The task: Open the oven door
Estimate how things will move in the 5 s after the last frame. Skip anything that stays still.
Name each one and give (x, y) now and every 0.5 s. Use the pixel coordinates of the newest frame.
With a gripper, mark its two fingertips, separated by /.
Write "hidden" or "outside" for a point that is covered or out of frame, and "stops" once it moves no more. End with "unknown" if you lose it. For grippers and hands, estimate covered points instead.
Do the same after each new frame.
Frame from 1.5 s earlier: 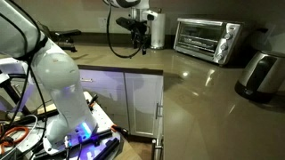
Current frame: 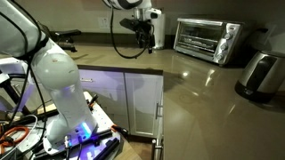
gripper: (150, 53)/(142, 48) (166, 51)/(156, 48) (180, 44)/(169, 43) (192, 29)/(180, 30) (192, 27)/(180, 29) (198, 4)/(185, 7) (188, 17)/(177, 15) (190, 15)/(179, 14) (192, 10)/(184, 10) (194, 2)/(188, 2) (195, 4)/(185, 3)

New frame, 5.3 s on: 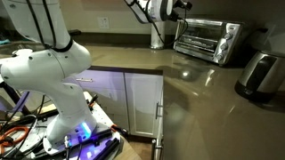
toaster oven glass door: (198, 38) (198, 38) (198, 38) (198, 38) (198, 38) (198, 38) (197, 39) (195, 40) (193, 41) stops
gripper: (189, 9)/(177, 6) (186, 14)/(179, 11) (191, 11)/(185, 9) (192, 15)/(190, 14) (191, 17)/(191, 17) (190, 18)/(190, 18) (187, 19)/(187, 19) (182, 23)/(182, 23) (175, 30)/(175, 29) (171, 32)/(171, 32) (170, 33)/(170, 33)

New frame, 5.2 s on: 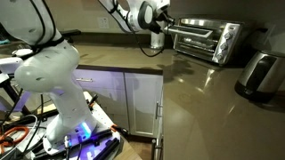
toaster oven glass door: (193, 40) (193, 40) (193, 40) (193, 40) (193, 40) (193, 41) (191, 43) (188, 46) (187, 47) stops
gripper: (174, 24)/(174, 24) (179, 2)/(179, 2) (181, 3)/(181, 3) (180, 16)/(180, 16) (179, 24)/(179, 24) (178, 30)/(178, 30) (176, 35)/(176, 35) (171, 39)/(171, 39) (168, 41)/(168, 41) (165, 42)/(165, 42) (164, 44)/(164, 44)

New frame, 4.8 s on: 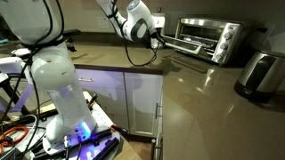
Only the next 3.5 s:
toaster oven glass door: (187, 48) (187, 48) (187, 48) (187, 48) (187, 49) (186, 49) (184, 54) (183, 57)
gripper: (164, 44)/(164, 44) (166, 44)/(166, 44) (171, 39)/(171, 39) (172, 37)/(172, 37) (172, 40)/(171, 40) (171, 41)/(171, 41) (160, 47)/(160, 47) (157, 49)/(157, 49)

